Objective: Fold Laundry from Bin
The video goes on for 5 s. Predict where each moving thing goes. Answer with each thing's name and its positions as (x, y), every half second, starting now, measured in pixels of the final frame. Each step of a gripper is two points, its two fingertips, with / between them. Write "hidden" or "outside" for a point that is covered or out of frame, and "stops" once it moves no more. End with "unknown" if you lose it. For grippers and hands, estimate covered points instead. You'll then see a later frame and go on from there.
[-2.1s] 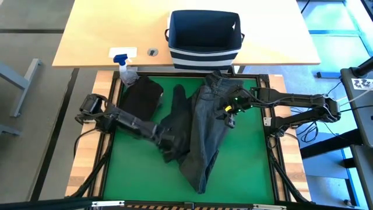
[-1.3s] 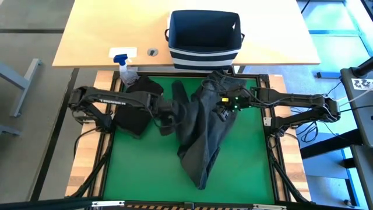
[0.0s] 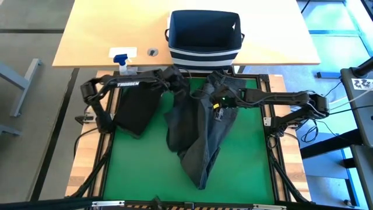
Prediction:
dark blue jeans: (202, 125) (201, 125) (201, 127) (198, 128) (193, 131) (188, 133) (185, 134) (185, 134) (185, 134) (184, 135) (182, 137)
robot's left gripper: (180, 85)/(184, 90) (179, 96)/(182, 99) (176, 95)/(176, 95) (156, 114)/(156, 114) (135, 149)/(136, 149) (119, 180)/(123, 181) (97, 185)/(102, 191) (114, 173)/(115, 180) (112, 169)/(112, 176) (114, 182)/(114, 182) (115, 180)/(115, 180)
robot's right gripper: (209, 108)/(211, 99) (209, 106)/(212, 98) (212, 105)/(216, 97) (218, 112)/(223, 105) (222, 112)/(226, 105) (218, 112)/(222, 105) (218, 113)/(221, 106) (217, 114)/(221, 107) (217, 114)/(221, 107) (215, 114)/(219, 107) (215, 116)/(218, 108)

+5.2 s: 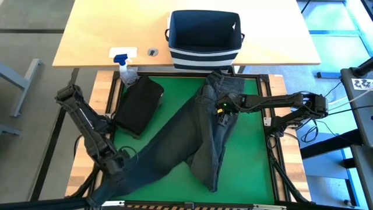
dark blue jeans: (181, 138) (181, 138) (183, 135) (191, 128) (191, 127) (191, 127) (191, 127) (192, 127) (192, 127) (193, 128) (194, 131)
robot's left gripper: (110, 176)/(111, 177) (127, 163)/(129, 168) (145, 162)/(147, 165) (162, 141)/(164, 143) (184, 142)/(185, 144) (203, 153)/(205, 158) (208, 145)/(211, 150) (210, 134)/(212, 140) (202, 140)/(202, 147) (213, 139)/(212, 146) (221, 145)/(221, 146)
robot's right gripper: (215, 116)/(218, 108) (216, 114)/(219, 107) (217, 114)/(222, 107) (226, 98)/(232, 93) (230, 101)/(234, 94) (237, 130)/(237, 121) (237, 136)/(237, 126) stops

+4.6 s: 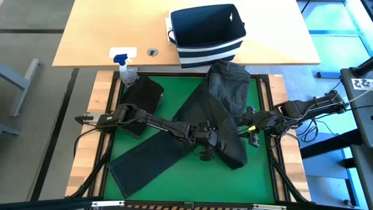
dark blue jeans: (193, 128) (194, 132) (193, 134) (193, 135) (194, 136) (194, 136) (194, 136) (194, 139) (190, 140) (182, 142) (178, 141)
robot's left gripper: (215, 139)/(215, 145) (221, 148)/(222, 148) (209, 139)/(210, 141) (195, 150)/(196, 156) (203, 160)/(203, 166) (203, 152)/(204, 158) (202, 160)/(202, 164) (198, 173)/(198, 173) (182, 173)/(182, 173) (139, 178)/(139, 178) (133, 178)/(133, 178)
robot's right gripper: (237, 136)/(237, 127) (237, 134)/(237, 125) (237, 133)/(237, 124) (237, 132)/(238, 123) (237, 133)/(238, 123) (238, 133)/(239, 124) (238, 133)/(239, 123) (237, 129)/(238, 119) (232, 131)/(233, 122) (224, 131)/(226, 122) (221, 115)/(224, 107)

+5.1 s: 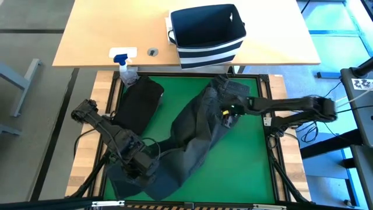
robot's left gripper: (133, 178)/(133, 178) (120, 186)/(120, 186) (127, 177)/(127, 177) (132, 182)/(137, 186) (173, 198)/(176, 204) (161, 189)/(164, 195) (160, 187)/(160, 189) (150, 187)/(150, 188) (131, 170)/(131, 170) (114, 161)/(115, 164) (116, 157)/(117, 162)
robot's right gripper: (218, 116)/(221, 109) (222, 106)/(226, 100) (222, 106)/(226, 100) (221, 107)/(225, 100) (220, 107)/(224, 101) (220, 107)/(224, 101) (220, 107)/(224, 101) (220, 107)/(224, 101) (220, 107)/(224, 101) (220, 107)/(224, 101) (216, 100)/(221, 95)

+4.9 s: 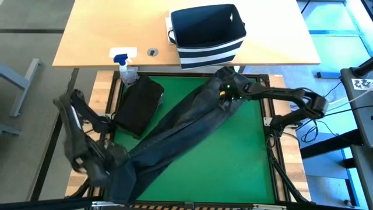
robot's left gripper: (113, 163)/(114, 169) (137, 158)/(139, 163) (128, 167)/(129, 171) (116, 158)/(119, 165) (116, 161)/(116, 163) (116, 160)/(116, 161) (110, 155)/(110, 155) (115, 157)/(115, 157) (108, 161)/(108, 162) (113, 180)/(111, 186) (131, 166)/(130, 172)
robot's right gripper: (218, 101)/(223, 95) (202, 123)/(204, 116) (189, 156)/(188, 147) (163, 166)/(163, 156) (157, 174)/(156, 164) (157, 169)/(157, 163) (159, 177)/(159, 176) (171, 182)/(171, 182) (175, 175)/(175, 174) (170, 176)/(170, 169) (179, 162)/(179, 154)

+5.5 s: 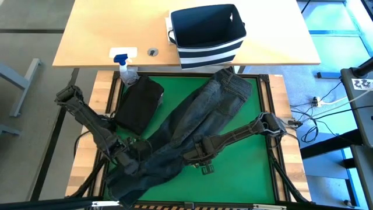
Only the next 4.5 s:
dark blue jeans: (177, 138) (176, 137) (174, 136) (172, 134) (172, 134) (172, 134) (172, 134) (172, 134) (172, 132) (171, 129)
robot's left gripper: (142, 157)/(144, 162) (141, 164)/(142, 167) (123, 154)/(123, 154) (127, 157)/(128, 159) (132, 159)/(134, 164) (157, 119)/(160, 122) (167, 114)/(170, 117) (169, 123)/(171, 125) (170, 120)/(170, 120) (165, 111)/(165, 112)
robot's right gripper: (202, 160)/(200, 153) (206, 158)/(205, 152) (201, 142)/(202, 136) (216, 123)/(217, 116) (224, 108)/(226, 103) (210, 111)/(211, 105) (210, 121)/(211, 116) (210, 120)/(211, 115) stops

